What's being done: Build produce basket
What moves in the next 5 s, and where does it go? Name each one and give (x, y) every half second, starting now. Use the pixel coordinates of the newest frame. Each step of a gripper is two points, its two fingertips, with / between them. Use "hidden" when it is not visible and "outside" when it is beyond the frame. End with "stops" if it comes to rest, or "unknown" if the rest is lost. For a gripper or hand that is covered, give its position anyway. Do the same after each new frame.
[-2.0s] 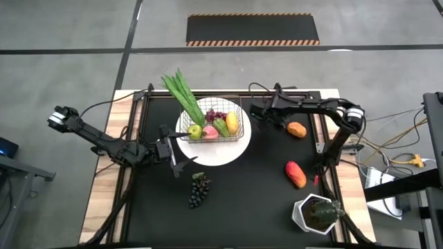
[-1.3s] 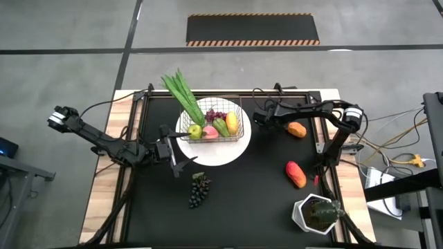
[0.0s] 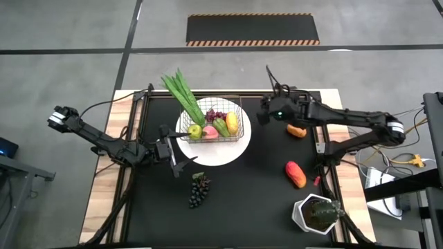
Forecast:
dark purple grape bunch: (268, 107) (235, 113) (223, 109) (225, 111) stops
right gripper: (264, 104)/(269, 113) (232, 109)/(235, 117) (219, 107)/(224, 115) (221, 109)/(226, 116) (220, 107)/(230, 120) (243, 109)/(253, 124) (263, 114)/(271, 130) (281, 120)/(288, 136) (291, 122)/(291, 139) (294, 124)/(290, 139) (291, 126)/(287, 138)

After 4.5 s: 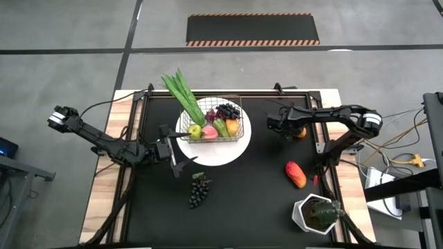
orange potato: (297, 129) (291, 131) (282, 130) (259, 139) (251, 149) (251, 149) (242, 142) (229, 131) (215, 119) (209, 115) (210, 116)
left gripper: (191, 134)/(197, 157) (191, 134)/(197, 157) (192, 134)/(198, 157) (198, 136)/(204, 160) (222, 140)/(220, 168) (243, 137)/(244, 160) (243, 131)/(246, 150) (229, 123)/(233, 139) (216, 115)/(220, 127) (209, 111)/(215, 123) (208, 111)/(216, 125)
right gripper: (294, 124)/(290, 139) (291, 126)/(287, 138) (282, 124)/(278, 136) (259, 134)/(256, 145) (251, 144)/(248, 156) (251, 144)/(248, 156) (251, 143)/(249, 156) (251, 141)/(249, 157) stops

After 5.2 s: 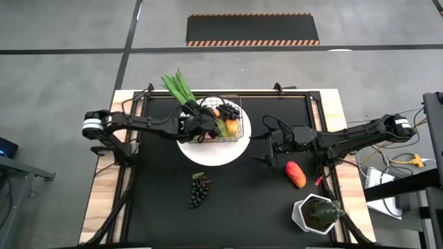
red-orange mango: (296, 174) (296, 174) (296, 174) (296, 174) (292, 173) (272, 163) (260, 142) (243, 137) (229, 130) (226, 122) (225, 126)
left gripper: (207, 111)/(217, 127) (210, 131)/(221, 143) (209, 134)/(221, 147) (208, 137)/(221, 149) (208, 138)/(221, 150) (205, 142)/(216, 155) (203, 150)/(206, 167) (199, 151)/(201, 168) stops
right gripper: (250, 138)/(250, 157) (259, 145)/(260, 161) (274, 155)/(272, 171) (290, 165)/(285, 181) (292, 167)/(286, 179) (271, 156)/(268, 169) (261, 136)/(257, 149) (246, 131)/(241, 146) (234, 125)/(227, 139) (229, 116)/(224, 129) (228, 118)/(223, 133)

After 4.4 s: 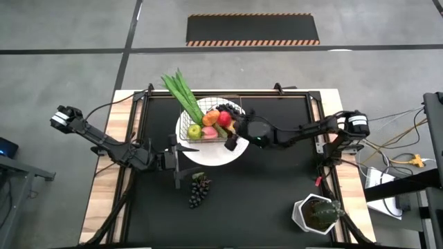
red-orange mango: (226, 121) (225, 126) (225, 130) stops
black grape bunch with green leaf: (199, 190) (199, 190) (199, 190) (199, 190) (199, 190) (199, 190) (198, 191) (198, 192) (200, 193) (208, 195) (208, 195)
left gripper: (199, 151)/(201, 167) (199, 151)/(201, 167) (199, 151)/(201, 167) (199, 151)/(201, 167) (201, 162)/(205, 178) (195, 176)/(208, 189) (192, 183)/(207, 193) (194, 186)/(204, 193) (197, 188)/(204, 193) (206, 186)/(210, 195) (207, 183)/(211, 201)
right gripper: (229, 116)/(224, 129) (228, 118)/(223, 132) (226, 120)/(223, 136) (233, 131)/(237, 147) (242, 138)/(245, 160) stops

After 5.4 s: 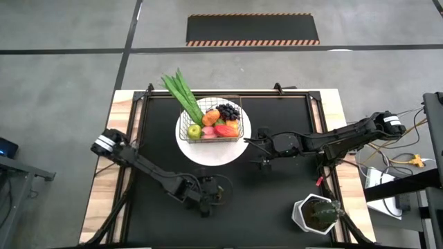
black grape bunch with green leaf: (208, 195) (207, 195) (207, 190) (209, 169) (205, 138) (197, 120) (196, 121) (199, 120) stops
left gripper: (207, 184)/(209, 202) (207, 187)/(209, 199) (207, 185)/(209, 193) (209, 165)/(210, 172) (205, 135)/(208, 142) (196, 118)/(200, 124) (193, 116)/(200, 126) (190, 125)/(197, 139) (183, 131)/(187, 143) (175, 136)/(175, 144) (172, 139)/(170, 144)
right gripper: (244, 138)/(247, 161) (244, 138)/(247, 161) (244, 138)/(248, 161) (244, 137)/(248, 161) (244, 137)/(248, 161) (244, 136)/(248, 161) (244, 136)/(248, 161) (244, 129)/(244, 151) (255, 124)/(253, 145) (267, 121)/(265, 140) (282, 120)/(279, 139)

